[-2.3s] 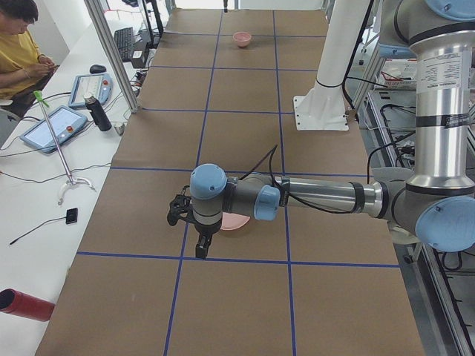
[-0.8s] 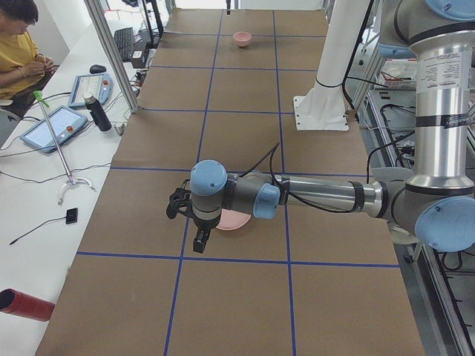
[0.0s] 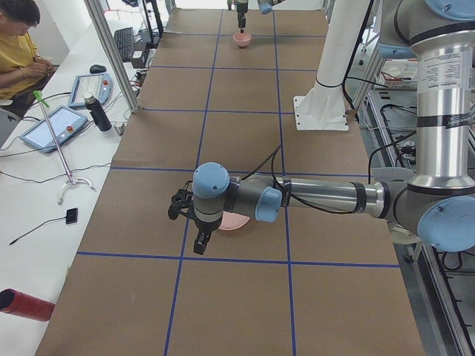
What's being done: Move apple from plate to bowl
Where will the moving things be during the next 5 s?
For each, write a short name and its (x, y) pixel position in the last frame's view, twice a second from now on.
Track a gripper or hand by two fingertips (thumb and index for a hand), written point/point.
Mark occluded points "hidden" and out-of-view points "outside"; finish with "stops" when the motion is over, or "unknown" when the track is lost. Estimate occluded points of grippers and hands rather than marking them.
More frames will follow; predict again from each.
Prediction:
small pink bowl: (242, 39) (233, 42) (225, 45) (217, 49) (222, 77) (227, 101) (228, 103) stops
robot's left gripper: (202, 249)/(212, 225) (202, 250)/(212, 225) (202, 250)/(212, 226) (202, 250)/(212, 226) (202, 251)/(212, 226) (203, 251)/(212, 226) (203, 251)/(212, 226) (202, 251)/(212, 226) (192, 241)/(204, 217) (191, 226)/(203, 203) (208, 201)/(213, 181)
robot's right gripper: (243, 35)/(241, 30) (243, 38)/(243, 37) (237, 38)/(237, 37) (218, 49)/(218, 49) (219, 81)/(219, 81) (229, 99)/(230, 99) (231, 103)/(232, 100) (212, 76)/(216, 70) (206, 31)/(206, 25) (223, 16)/(221, 10) (228, 16)/(226, 9)

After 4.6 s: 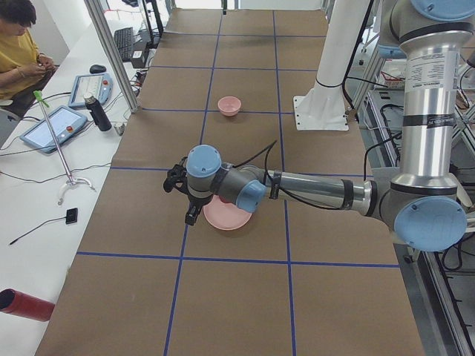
red and yellow apple: (228, 194) (228, 194) (228, 194) (228, 194) (228, 194) (228, 194) (227, 180) (225, 157) (224, 135) (225, 109) (227, 101)
robot's left gripper: (193, 221)/(204, 199) (211, 199)/(215, 179) (224, 196)/(228, 178) (228, 199)/(232, 183) (225, 202)/(230, 185) (224, 201)/(228, 186) (224, 198)/(228, 184) (220, 177)/(224, 164) (221, 141)/(223, 128) (225, 115)/(224, 104) (226, 104)/(224, 94)

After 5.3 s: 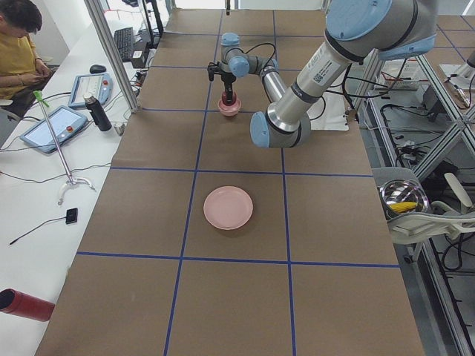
robot's left gripper: (228, 104)/(227, 95) (229, 110)/(228, 101) (229, 110)/(228, 101) (229, 109)/(227, 98) (224, 122)/(227, 111) (205, 162)/(213, 148) (204, 224)/(213, 204) (212, 256)/(218, 231) (217, 263)/(223, 237) stops
robot's right gripper: (228, 16)/(227, 10) (228, 16)/(227, 10) (228, 16)/(227, 10) (228, 16)/(227, 10) (228, 16)/(227, 10) (229, 16)/(227, 10) (229, 16)/(227, 10) (229, 16)/(227, 10) (228, 16)/(227, 9) (226, 6)/(225, 1) (227, 3)/outside

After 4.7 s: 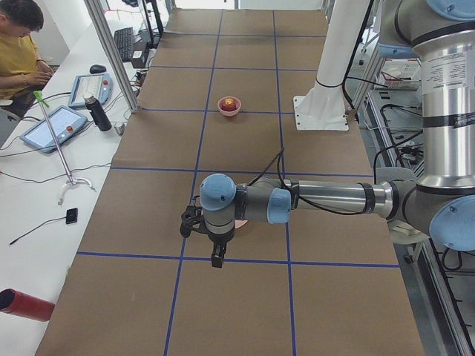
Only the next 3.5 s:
reacher tool with green handle: (59, 151) (59, 151) (40, 119) (24, 85) (105, 60) (91, 49) (74, 38) (61, 30)
hand on the left: (47, 73)/(52, 77) (48, 73)/(53, 78) (32, 76)/(37, 82) (16, 79)/(21, 85) (52, 67)/(59, 70) (41, 67)/(47, 71) (28, 68)/(34, 72) (18, 69)/(24, 73)
hand on the right: (48, 68)/(53, 74) (50, 69)/(56, 73) (38, 76)/(37, 81) (25, 84)/(18, 90) outside outside outside outside

